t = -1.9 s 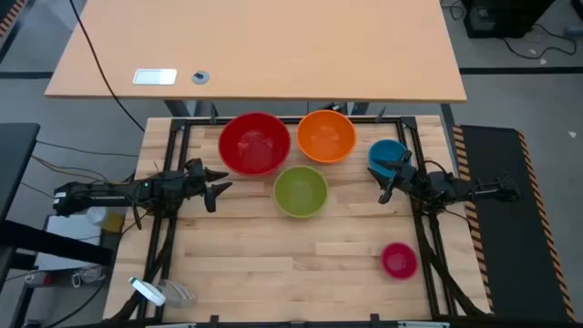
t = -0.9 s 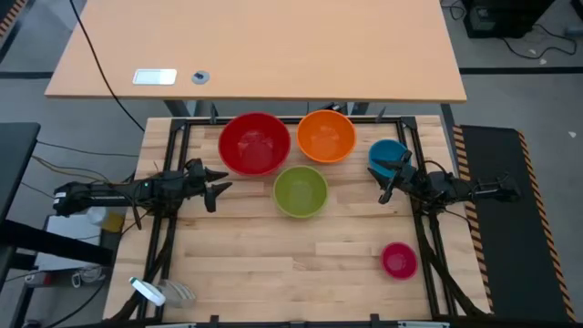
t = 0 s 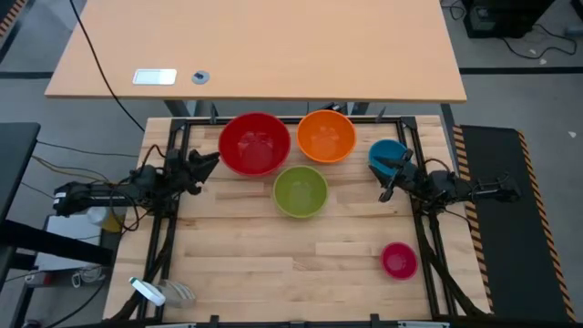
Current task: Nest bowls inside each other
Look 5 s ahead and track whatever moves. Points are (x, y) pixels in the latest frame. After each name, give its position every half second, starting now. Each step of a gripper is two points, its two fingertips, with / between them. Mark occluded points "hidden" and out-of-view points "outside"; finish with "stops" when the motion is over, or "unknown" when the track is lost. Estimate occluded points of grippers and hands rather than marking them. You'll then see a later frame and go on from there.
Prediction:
orange bowl: (326, 137) (326, 137) (326, 137) (326, 137) (326, 137) (326, 137) (326, 137) (318, 128) (309, 118) (285, 118) (261, 126)
robot's left gripper: (218, 153)/(218, 159) (214, 148)/(212, 151) (213, 138)/(212, 140) (219, 140)/(223, 143) (218, 144)/(224, 146) (218, 144)/(224, 146) (218, 144)/(224, 146) (221, 145)/(228, 148) (219, 141)/(226, 143) (215, 137)/(223, 138) (215, 133)/(223, 136)
robot's right gripper: (370, 164)/(374, 157) (379, 151)/(379, 146) (348, 149)/(349, 143) (330, 127)/(335, 123) (329, 119)/(338, 114) (346, 125)/(356, 120) (346, 134)/(354, 131) (350, 135)/(351, 135) (348, 112)/(348, 112) (303, 109)/(303, 109) (279, 112)/(279, 112)

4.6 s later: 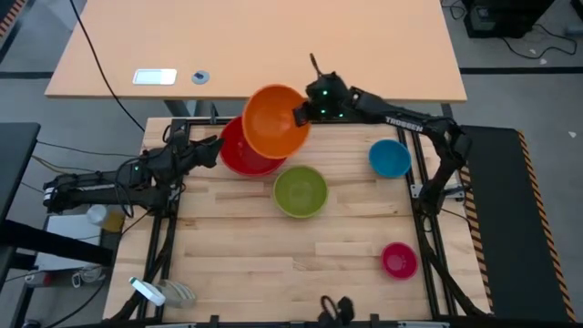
orange bowl: (276, 121) (258, 128) (258, 148) stops
green bowl: (301, 191) (301, 191) (301, 191) (301, 192) (301, 192) (302, 192) (302, 192) (302, 192) (296, 186) (290, 179) (279, 168)
robot's left gripper: (216, 137)/(224, 138) (216, 133)/(223, 136) (217, 134)/(224, 138) (218, 135)/(225, 138) (220, 138)/(227, 143) (225, 145)/(231, 151) (226, 146)/(233, 152) (229, 148)/(236, 153) stops
robot's right gripper: (296, 108)/(296, 108) (276, 112)/(277, 112) (269, 129)/(271, 127) (272, 112)/(280, 103) (297, 147)/(301, 137) (292, 135)/(296, 123) (303, 153)/(308, 142) (315, 178)/(320, 171) (318, 182)/(320, 179) (318, 184)/(318, 184) (288, 149)/(288, 148)

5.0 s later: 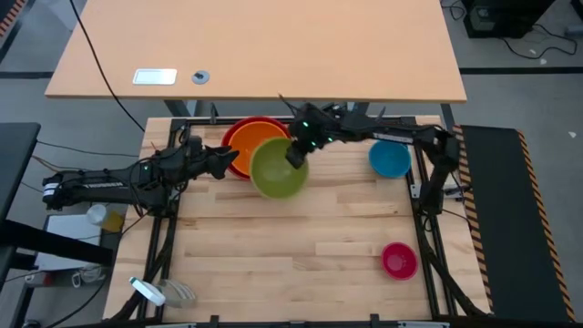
green bowl: (279, 168) (258, 149) (262, 154) stops
robot's left gripper: (231, 147)/(238, 152) (227, 135)/(233, 142) (227, 137)/(233, 142) (227, 137)/(234, 142) (227, 138)/(234, 143) (227, 141)/(234, 146) (229, 141)/(237, 146) (238, 141)/(247, 145) stops
robot's right gripper: (288, 149)/(288, 148) (269, 133)/(269, 132) (269, 137)/(272, 133) (272, 128)/(280, 117) (298, 112)/(307, 100) (318, 94)/(326, 84) (334, 123)/(341, 113) (366, 152)/(376, 145) (382, 148)/(390, 139) (382, 152)/(388, 144) (370, 158)/(376, 150)

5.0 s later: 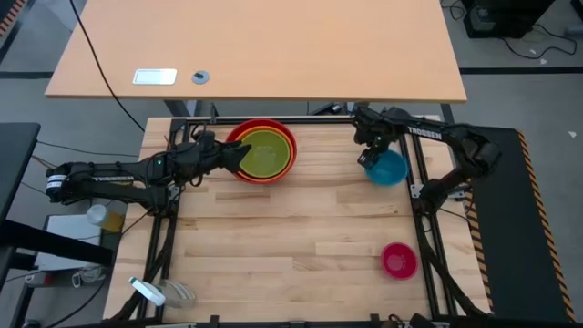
blue bowl: (386, 167) (384, 167) (383, 168) (377, 170) (332, 160) (302, 155) (278, 151) (263, 151) stops
robot's left gripper: (241, 141)/(250, 145) (241, 141)/(250, 145) (241, 141)/(250, 145) (241, 141)/(250, 145) (237, 136)/(247, 139) (227, 129)/(236, 135) (225, 129)/(234, 134) (227, 132)/(235, 137) (229, 133)/(236, 138) (230, 139)/(238, 144) (231, 140)/(238, 145)
robot's right gripper: (370, 158)/(376, 150) (377, 151)/(380, 141) (384, 159)/(385, 151) (385, 158)/(385, 158) (338, 151)/(339, 150) (299, 146)/(300, 145) (276, 140)/(276, 140) (275, 146)/(276, 145) (276, 148)/(282, 141) (285, 136)/(292, 126) (309, 191)/(306, 177)

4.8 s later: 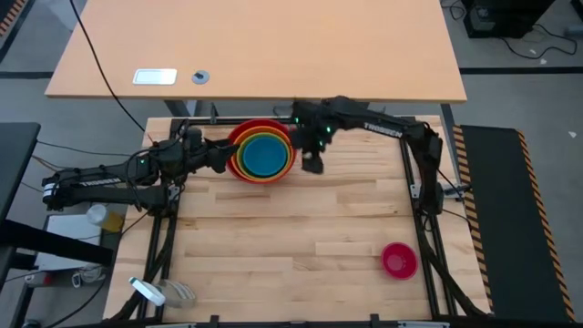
small pink bowl: (399, 261) (399, 261) (399, 261) (399, 261) (399, 261) (397, 263) (375, 253) (320, 219) (271, 168) (263, 157) (265, 157)
robot's right gripper: (302, 171)/(302, 158) (324, 209)/(319, 195) (383, 240)/(374, 229) (395, 247)/(388, 238) (396, 252)/(391, 244) (390, 249)/(390, 248) (373, 246)/(373, 245) (323, 205)/(323, 205) (278, 158)/(278, 157) (271, 148)/(271, 148) (274, 150)/(278, 145)

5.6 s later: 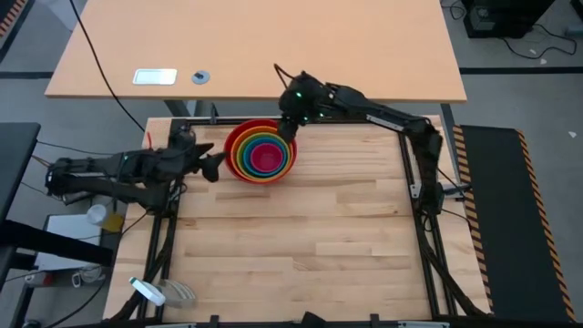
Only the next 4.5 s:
robot's left gripper: (213, 144)/(226, 152) (215, 149)/(222, 154) (210, 151)/(210, 154) (214, 156)/(213, 158) (212, 156)/(211, 157) (215, 161)/(215, 161) (224, 170)/(224, 171) stops
robot's right gripper: (276, 123)/(281, 115) (303, 141)/(308, 133) (341, 163)/(344, 157) (351, 176)/(352, 173) (355, 175)/(355, 173) stops

